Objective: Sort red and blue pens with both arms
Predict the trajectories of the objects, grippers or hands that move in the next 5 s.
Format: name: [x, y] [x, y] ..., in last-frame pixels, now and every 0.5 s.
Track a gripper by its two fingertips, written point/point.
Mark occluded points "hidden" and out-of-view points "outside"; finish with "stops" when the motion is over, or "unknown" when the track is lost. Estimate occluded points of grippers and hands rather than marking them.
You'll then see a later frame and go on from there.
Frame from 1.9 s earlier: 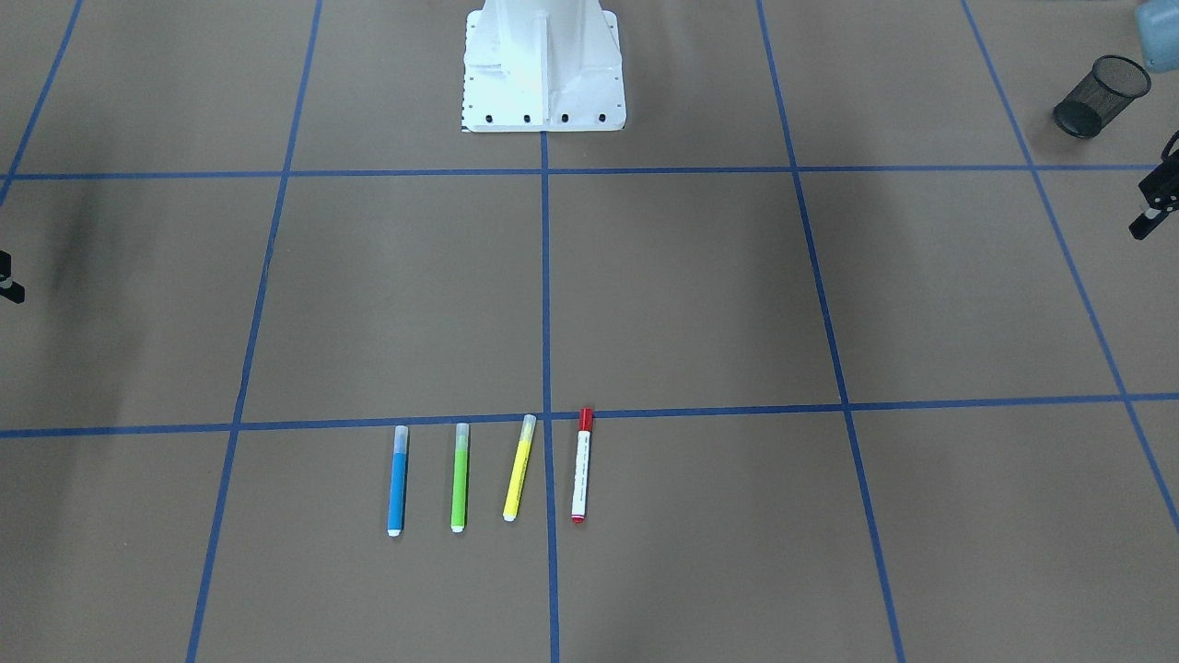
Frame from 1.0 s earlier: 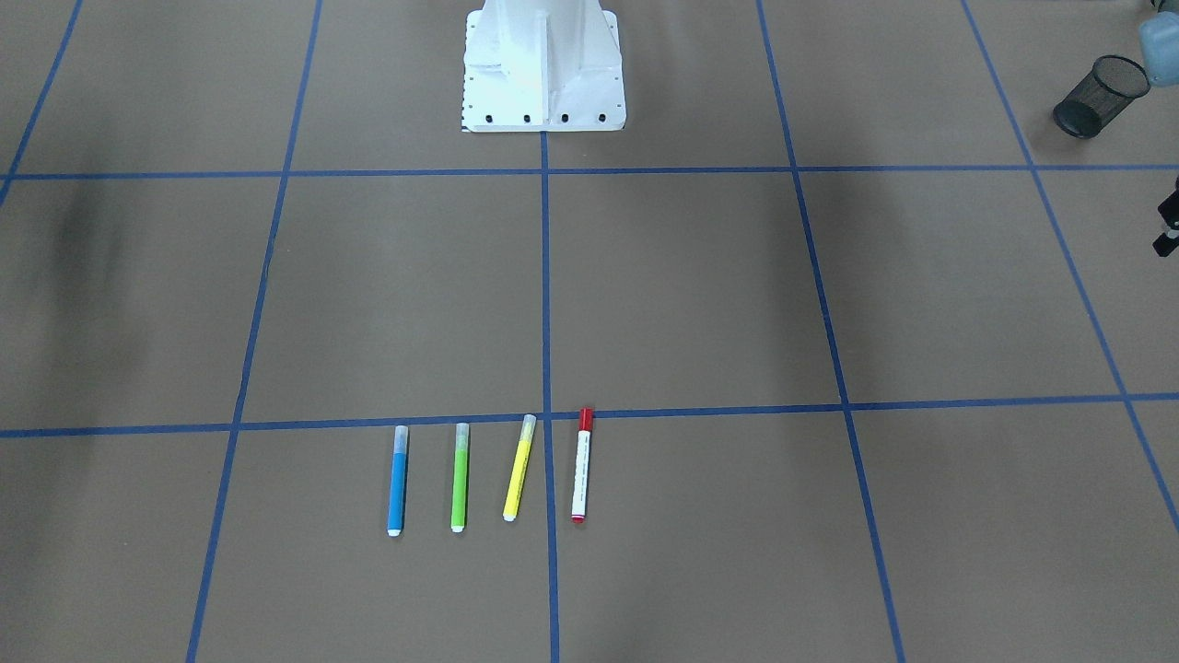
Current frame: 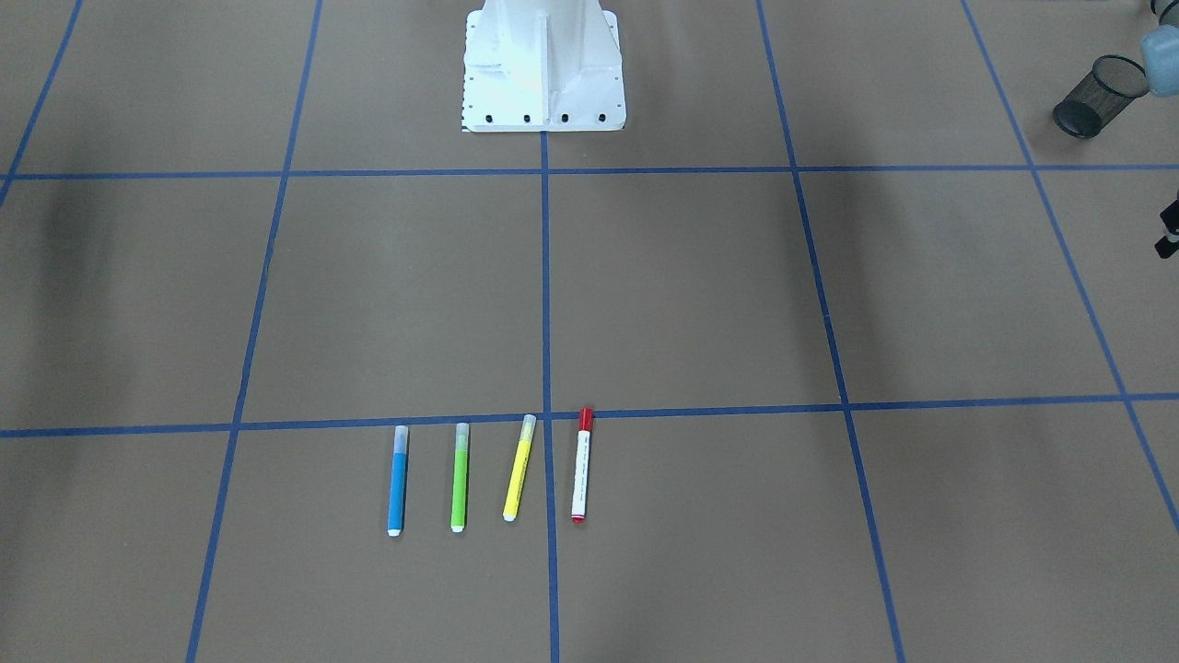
robot's left gripper: outside/[1163, 254] outside/[1150, 241] outside/[1145, 240] outside/[1142, 239] outside/[1135, 238] [1118, 300]/[1050, 282] [935, 338]/[868, 319] [757, 382]/[692, 366] [669, 411]/[612, 395] [632, 420]/[584, 406] [617, 421]/[574, 409]

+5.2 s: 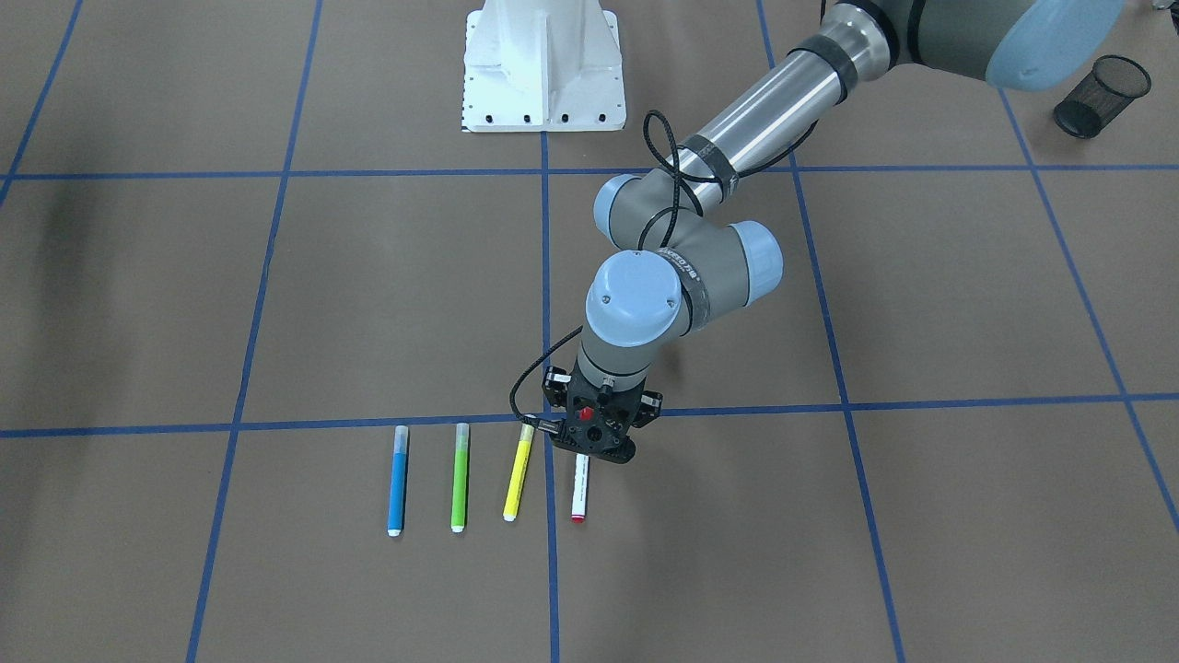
red and white marker pen: [582, 466] [582, 466] [592, 467] [704, 473] [815, 480] [886, 484] hidden hidden hidden hidden hidden
robot's left gripper: [612, 421]/[574, 410] [606, 420]/[573, 410] [595, 416]/[583, 413] [613, 414]/[600, 412] [743, 405]/[731, 404] [947, 437]/[934, 438] [1139, 409]/[1125, 411] outside outside outside outside
robot's right gripper: outside outside outside outside outside outside outside [6, 293]/outside [24, 292]/outside [49, 289]/outside [65, 290]/outside

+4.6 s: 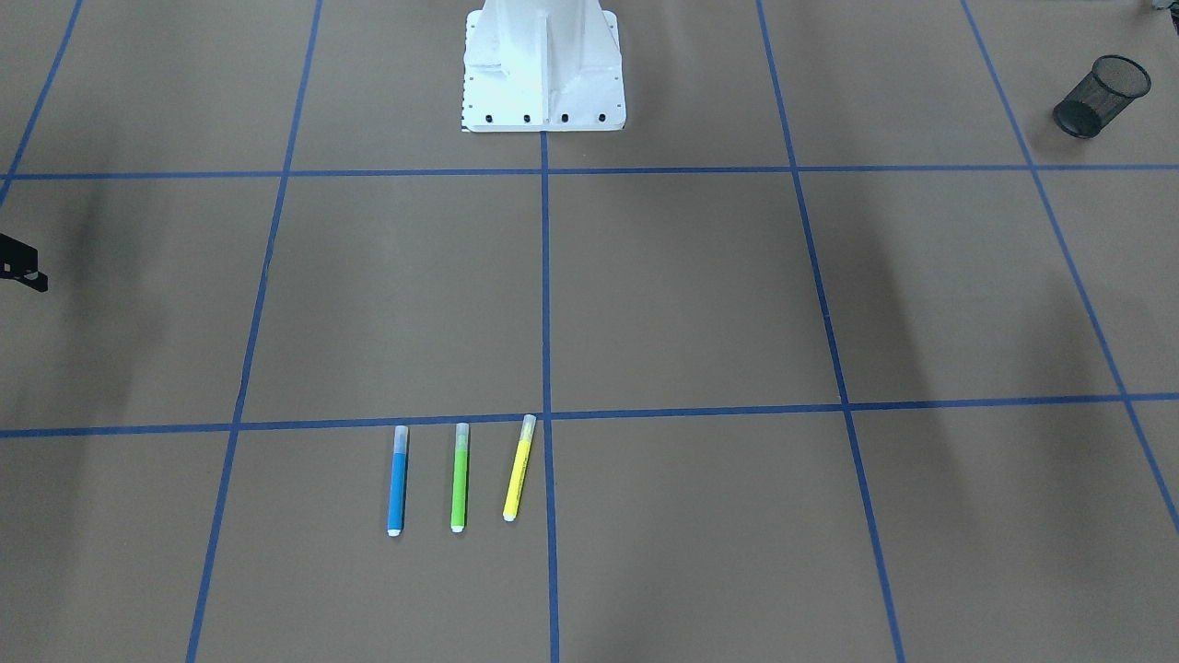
red and white marker pen: hidden hidden [1168, 50] [1160, 49] [1150, 48] [1140, 49] [1123, 67] [1105, 87] stops
robot's left gripper: outside outside outside outside outside [1154, 9]/[1149, 14] [1159, 14]/[1145, 29] outside/[1159, 42] outside outside outside
robot's right gripper: [54, 289]/outside [70, 289]/[2, 308] [85, 286]/[18, 305] [88, 286]/[21, 305] [89, 288]/[23, 307] [90, 291]/[24, 311] [92, 293]/[26, 313] [100, 299]/[33, 317] [113, 308]/[44, 325] [161, 350]/[88, 359] [304, 390]/[232, 393]

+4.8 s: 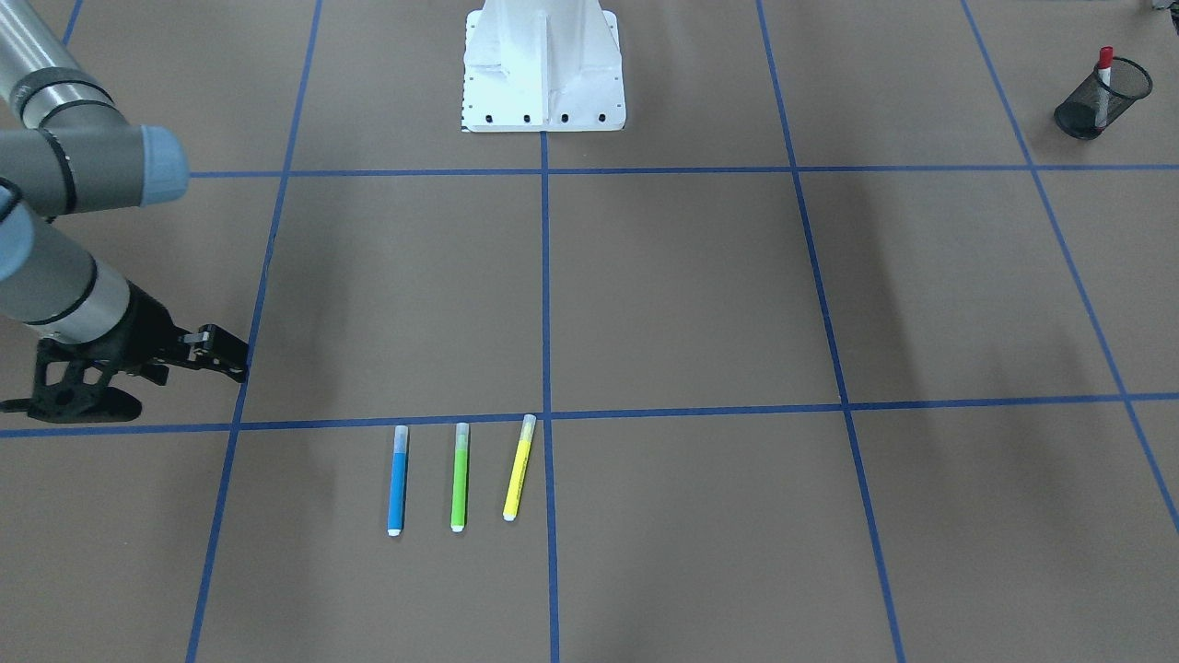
blue pen: [398, 481] [398, 481] [398, 481] [398, 481] [398, 481] [317, 482] [189, 484] [85, 486] hidden hidden hidden
robot's left gripper: outside outside outside outside outside outside outside outside outside/[1167, 265] outside/[1135, 287] outside/[1129, 293]
robot's right gripper: [242, 375]/[170, 378] [366, 405]/[293, 410] [420, 432]/[363, 434] [422, 444]/[384, 444] [420, 445]/[392, 445] [411, 443]/[399, 443] [304, 450]/[291, 449] [78, 431]/[62, 431] outside outside outside

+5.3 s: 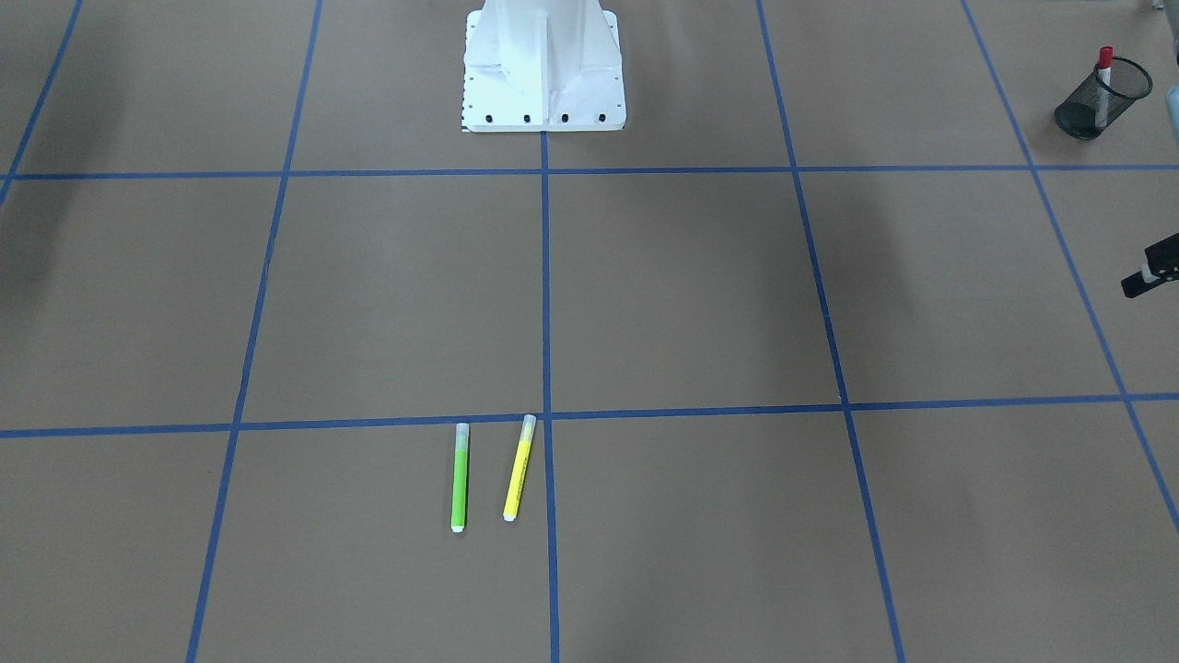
robot's left gripper: outside/[1126, 293] outside/[1123, 284] outside/[1122, 281] outside/[1122, 282] outside/[1122, 282] outside/[1122, 282] outside/[1124, 275] outside/[1146, 278] outside/[1158, 251] outside/[1155, 239] outside/[1150, 237]

